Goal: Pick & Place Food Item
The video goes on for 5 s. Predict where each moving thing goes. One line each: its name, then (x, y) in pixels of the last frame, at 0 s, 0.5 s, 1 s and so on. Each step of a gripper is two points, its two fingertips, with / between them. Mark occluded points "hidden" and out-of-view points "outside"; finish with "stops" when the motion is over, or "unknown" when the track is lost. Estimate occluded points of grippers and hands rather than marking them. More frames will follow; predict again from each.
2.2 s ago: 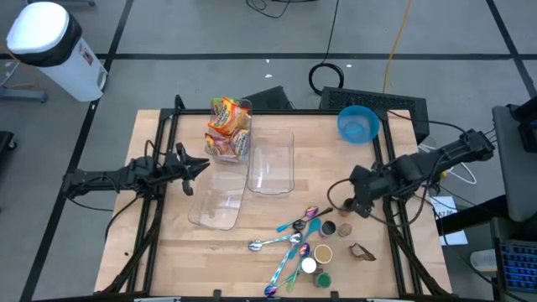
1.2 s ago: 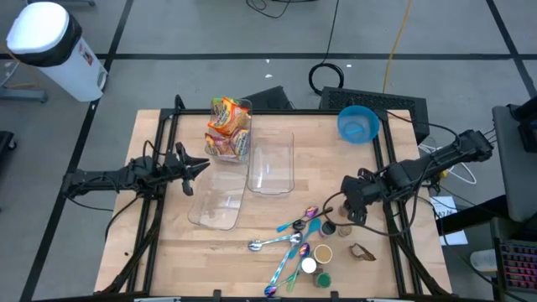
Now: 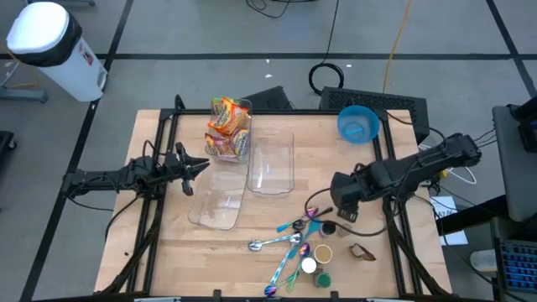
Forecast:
orange spice bottle with black cap: hidden hidden hidden hidden (276, 154) (268, 140) (265, 142) stops
robot's right gripper: (343, 204)/(349, 190) (349, 209)/(355, 196) (348, 209)/(352, 199) (339, 194)/(344, 184) (291, 163)/(293, 153) (271, 137)/(273, 126) (270, 146)/(271, 136) (262, 148)/(263, 134) (275, 147)/(277, 131) (321, 192)/(328, 177) (346, 228)/(353, 215)

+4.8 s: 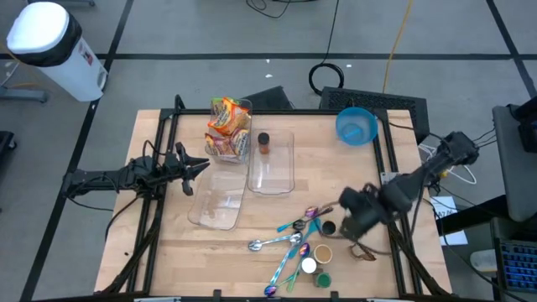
small clear shaker: (344, 230) (344, 230) (344, 230) (344, 230) (343, 230) (343, 230) (342, 229) (343, 226) (341, 208) (325, 177) (298, 156)
brown packet: (362, 253) (362, 253) (362, 253) (364, 255) (368, 260) stops
robot's right gripper: (344, 220)/(353, 206) (344, 233)/(350, 222) (340, 231)/(346, 220) (341, 234)/(346, 219) (343, 237)/(348, 223) (343, 236)/(347, 224) (343, 233)/(346, 225) (344, 232)/(346, 225) (346, 211)/(350, 204) (325, 177)/(329, 172) (297, 154)/(299, 147)

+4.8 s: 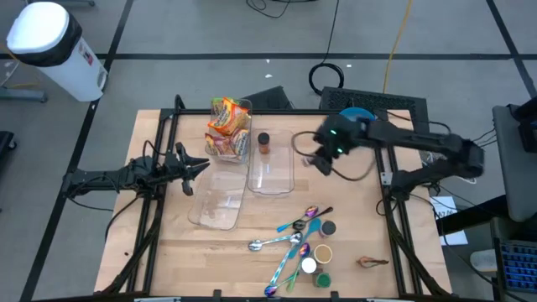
small clear shaker: (309, 160) (281, 148) (279, 151) (278, 153) (277, 154) (277, 156) stops
robot's right gripper: (310, 161)/(313, 155) (281, 150)/(283, 143) (277, 152)/(279, 145) (277, 154)/(279, 147) (279, 154)/(281, 146) (276, 157)/(278, 146) (301, 161)/(302, 150) (302, 171)/(303, 164) (292, 171)/(292, 166) (292, 169)/(292, 164) (292, 200)/(290, 194)

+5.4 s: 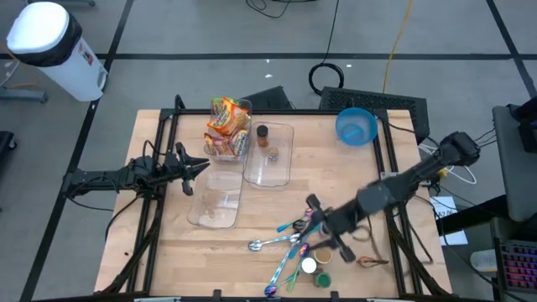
brown packet: (371, 262) (371, 262) (371, 262) (371, 262) (368, 258) (341, 210) (307, 167) (280, 134) (282, 137) (281, 139) (282, 142)
robot's right gripper: (304, 251)/(298, 241) (336, 251)/(336, 232) (366, 260)/(367, 248) (371, 262)/(373, 251) (371, 256)/(372, 255) (353, 203)/(353, 203) (296, 145)/(296, 145) (282, 132)/(282, 132) (284, 131)/(284, 131) (281, 134)/(281, 131) (293, 136)/(296, 126)

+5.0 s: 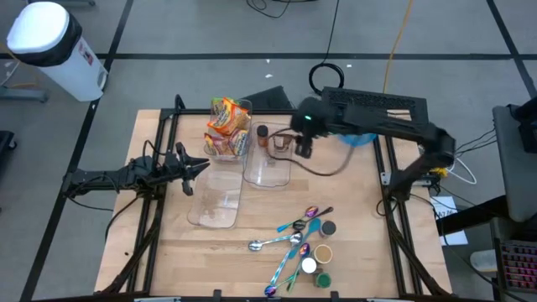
purple jar with dark gray lid: (327, 229) (327, 229) (327, 229) (327, 229) (327, 229) (327, 229) (327, 227) (322, 215) (309, 194) (295, 172) (293, 171)
robot's left gripper: (209, 160)/(210, 164) (209, 160)/(210, 164) (209, 160)/(210, 164) (209, 160)/(210, 164) (209, 160)/(210, 164) (209, 160)/(210, 164) (209, 160)/(210, 164) (209, 160)/(210, 164) (205, 155)/(206, 159) (205, 155)/(205, 158) (196, 143)/(197, 146)
robot's right gripper: (293, 136)/(296, 126) (322, 187)/(323, 177) (338, 217)/(337, 210) (341, 226)/(340, 220) (338, 235)/(334, 218) (330, 243)/(325, 226) (322, 236)/(321, 224) (319, 216)/(319, 207) (300, 179)/(302, 171) (287, 176)/(289, 169) (287, 179)/(288, 172)

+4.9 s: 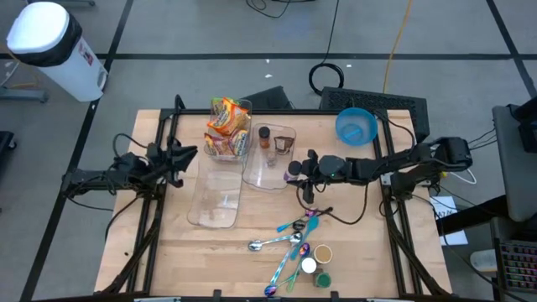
purple jar with dark gray lid: (293, 171) (293, 171) (293, 171) (293, 171) (291, 166) (283, 150) (273, 147) (264, 145) (258, 144) stops
robot's left gripper: (197, 147)/(197, 150) (231, 141)/(236, 154) (285, 145)/(290, 169) (296, 155)/(298, 177) (296, 160)/(297, 172) (280, 137)/(283, 149) (255, 130)/(262, 139) (259, 137)/(265, 145) (259, 135)/(266, 143) (260, 135)/(267, 143) (258, 139)/(265, 147)
robot's right gripper: (287, 180)/(288, 172) (286, 179)/(288, 172) (287, 179)/(288, 172) (287, 179)/(288, 172) (287, 179)/(288, 172) (292, 179)/(294, 164) (296, 176)/(299, 161) stops

